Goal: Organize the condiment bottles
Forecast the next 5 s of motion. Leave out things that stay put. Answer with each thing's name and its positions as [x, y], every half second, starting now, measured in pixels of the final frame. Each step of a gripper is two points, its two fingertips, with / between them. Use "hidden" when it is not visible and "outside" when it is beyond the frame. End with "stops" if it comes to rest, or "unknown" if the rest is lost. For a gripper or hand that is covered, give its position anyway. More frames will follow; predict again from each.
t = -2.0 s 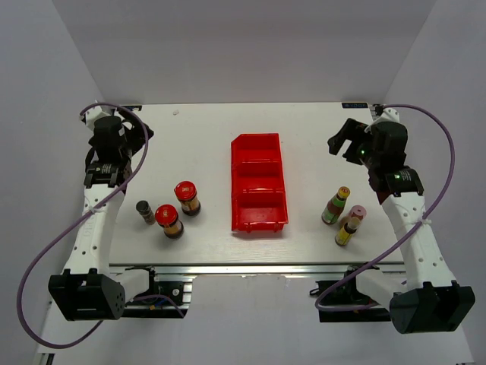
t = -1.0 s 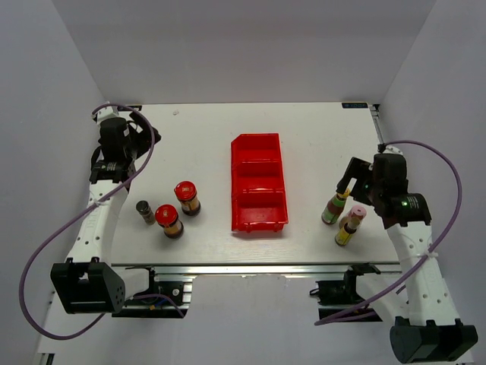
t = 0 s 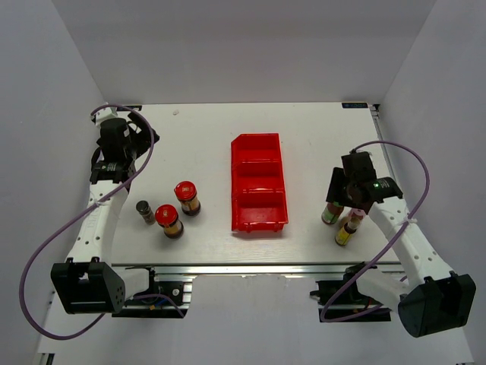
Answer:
green-label sauce bottle: [334, 207] [333, 206] [326, 186] [293, 138] [268, 133] [269, 141] stops
robot's left gripper: [132, 146]/[152, 131] [132, 146]/[152, 130] [131, 145]/[152, 130] [133, 148]/[153, 132] [134, 149]/[154, 134] [134, 150]/[154, 135] [134, 152]/[154, 137] [134, 152]/[154, 137] [136, 154]/[157, 139] [141, 151]/[160, 137] [142, 154]/[161, 140]
robot's right gripper: [331, 198]/[350, 202] [333, 200]/[345, 203] [325, 178]/[338, 180] [288, 127]/[300, 127] [266, 124]/[277, 122] [265, 131]/[276, 129] [264, 141]/[276, 139] [257, 137]/[279, 133] [302, 146]/[329, 147] [337, 204]/[365, 216] [339, 219]/[364, 232]

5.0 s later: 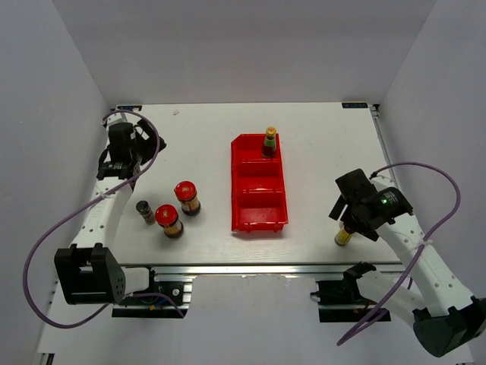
yellow-label small bottle: [347, 232] [347, 232] [347, 232] [347, 232] [346, 232] [332, 204] [289, 168] [254, 139] [248, 138] [247, 143] [246, 145]
robot's left gripper: [142, 154]/[161, 140] [141, 155]/[161, 141] [143, 157]/[162, 142] [143, 157]/[162, 143] [144, 158]/[163, 144] [144, 158]/[163, 144] [143, 159]/[162, 144] [137, 160]/[156, 145] stops
robot's right gripper: [339, 219]/[364, 232] [343, 222]/[362, 232] [342, 221]/[357, 228] [345, 225]/[358, 231] [346, 225]/[355, 229] [334, 201]/[343, 204] [291, 164]/[300, 163] [251, 130]/[259, 128] [247, 134]/[255, 132] [245, 146]/[253, 143] [243, 146]/[252, 142]

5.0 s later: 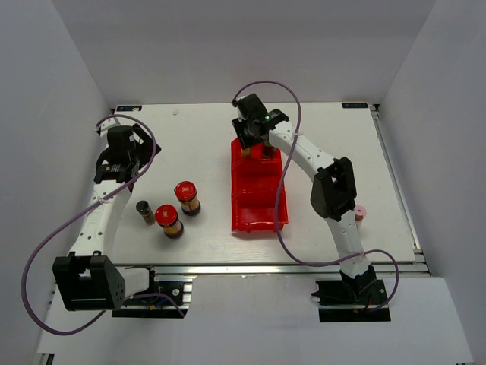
pink-capped spice jar: [352, 220] [352, 220] [352, 220] [352, 220] [352, 220] [352, 219] [345, 212] [313, 191] [280, 170] [270, 170] [268, 175]
robot's left gripper: [134, 161]/[154, 145] [134, 161]/[154, 145] [134, 158]/[154, 142] [151, 156]/[169, 142] [167, 158]/[186, 147] [164, 156]/[183, 144] [151, 157]/[171, 143] [140, 173]/[159, 155] [123, 202]/[142, 181] [123, 215]/[141, 195] [122, 220]/[138, 199]
robot's right gripper: [243, 146]/[252, 142] [234, 143]/[254, 135] [246, 132]/[269, 124] [321, 188]/[346, 194] [348, 204]/[372, 218] [347, 212]/[364, 222] [343, 206]/[356, 213] [291, 156]/[304, 156] [268, 162]/[281, 160] [267, 170]/[280, 167] [265, 174]/[277, 172]

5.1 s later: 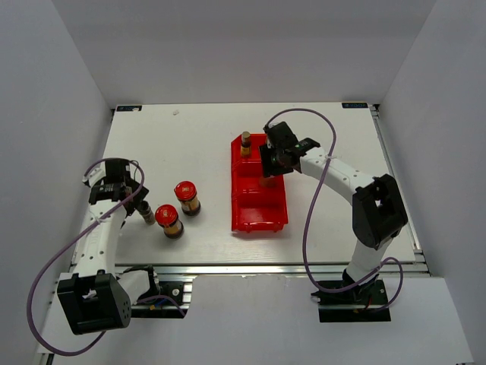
black-capped spice shaker: [146, 212] [146, 212] [146, 212] [146, 212] [146, 212] [151, 165] [209, 150] [227, 159] [243, 167] [243, 173] [244, 176]
robot's left gripper: [123, 219]/[139, 198] [127, 217]/[144, 197] [129, 216]/[145, 196] [135, 215]/[148, 201] [138, 211]/[147, 202] [131, 161]/[140, 151] [206, 149]/[217, 144] [227, 161]/[239, 158] [238, 164]/[250, 162] [238, 170]/[250, 170] [238, 174]/[250, 173]
robot's right gripper: [265, 174]/[277, 171] [264, 175]/[279, 171] [259, 173]/[280, 167] [263, 167]/[285, 161] [266, 166]/[289, 161] [281, 161]/[306, 159] [307, 156]/[332, 162] [311, 162]/[337, 168] stops

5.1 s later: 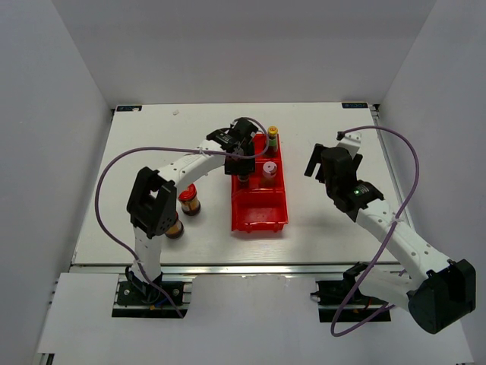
red-lidded sauce jar: [188, 198] [188, 198] [188, 198] [188, 198] [187, 198] [185, 198] [184, 198] [185, 199] [193, 199] [224, 197] [269, 200]
robot's left gripper: [237, 174]/[251, 173] [231, 173]/[255, 172] [225, 159]/[250, 157] [156, 178]/[178, 162] [134, 191]/[154, 172] [132, 194]/[151, 174] [132, 193]/[152, 173] [132, 193]/[152, 174] [134, 192]/[154, 173] [139, 191]/[160, 173] [145, 191]/[166, 174]
robot's right gripper: [313, 163]/[338, 169] [312, 164]/[337, 170] [299, 168]/[324, 169] [248, 180]/[268, 167] [202, 205]/[212, 184] [186, 211]/[194, 190] [177, 206]/[186, 185] [173, 200]/[182, 183] [186, 206]/[195, 189] [212, 191]/[225, 175] [260, 193]/[277, 182]

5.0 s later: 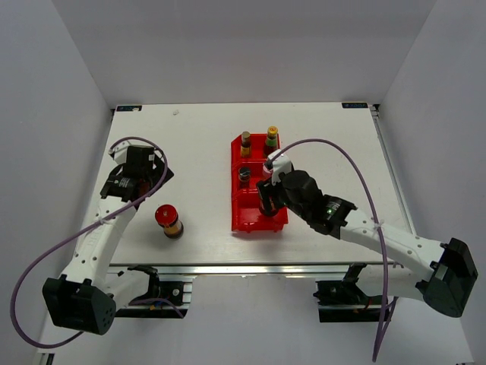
red-lidded sauce jar: [169, 221] [169, 221] [169, 221] [169, 221] [169, 221] [169, 221] [172, 220] [191, 210] [222, 198] [240, 198] [244, 199]
robot's left gripper: [145, 191]/[165, 174] [146, 191]/[167, 174] [148, 191]/[169, 175] [149, 200]/[171, 185] [152, 213]/[176, 201] [153, 223]/[178, 213] [159, 220]/[179, 213] [177, 207]/[196, 201] [210, 190]/[229, 188] [229, 191]/[248, 191] [234, 194]/[253, 195]
robot's right gripper: [258, 193]/[276, 181] [266, 199]/[283, 190] [260, 197]/[282, 188] [267, 183]/[290, 175] [284, 175]/[310, 171] [287, 175]/[313, 172] [289, 177]/[315, 174] [292, 176]/[318, 174] [297, 177]/[324, 176] [303, 176]/[330, 177] [303, 177]/[329, 177]

